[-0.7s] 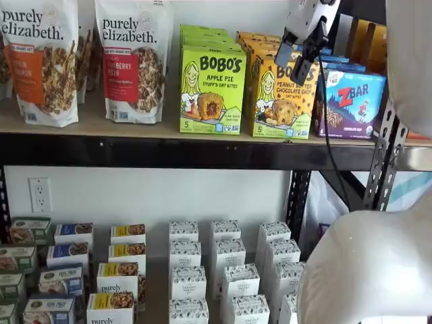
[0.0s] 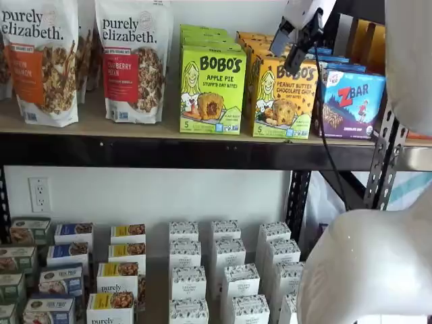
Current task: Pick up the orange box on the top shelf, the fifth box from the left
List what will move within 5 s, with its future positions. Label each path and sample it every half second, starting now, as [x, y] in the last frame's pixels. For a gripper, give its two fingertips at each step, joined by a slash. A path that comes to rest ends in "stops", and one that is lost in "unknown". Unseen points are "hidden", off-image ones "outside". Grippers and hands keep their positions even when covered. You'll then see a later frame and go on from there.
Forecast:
white gripper with black fingers: [275, 53]/[290, 72] [276, 52]/[289, 74] [277, 51]/[288, 75] [278, 53]/[287, 78] [277, 58]/[287, 83] [277, 52]/[286, 77] [278, 49]/[286, 73] [279, 54]/[288, 79] [278, 58]/[288, 84] [280, 61]/[290, 87] [281, 62]/[291, 88]

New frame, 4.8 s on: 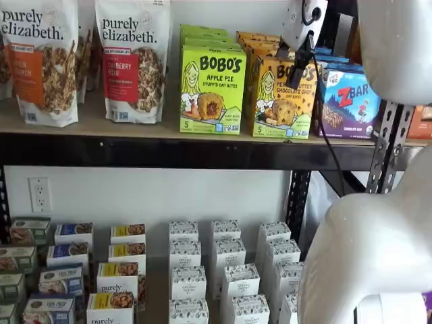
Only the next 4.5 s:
orange Bobo's peanut butter chocolate chip box: [283, 97] [284, 97] [284, 98] [285, 98] [285, 98] [285, 98] [286, 98] [287, 97] [290, 96] [299, 96]
white gripper with black fingers: [281, 61]/[292, 88] [281, 64]/[291, 90] [281, 66]/[290, 91] [281, 68]/[289, 93] [282, 71]/[288, 93] [282, 73]/[287, 93] [283, 73]/[287, 92] [283, 72]/[288, 91] [286, 70]/[291, 89] [296, 69]/[301, 89]

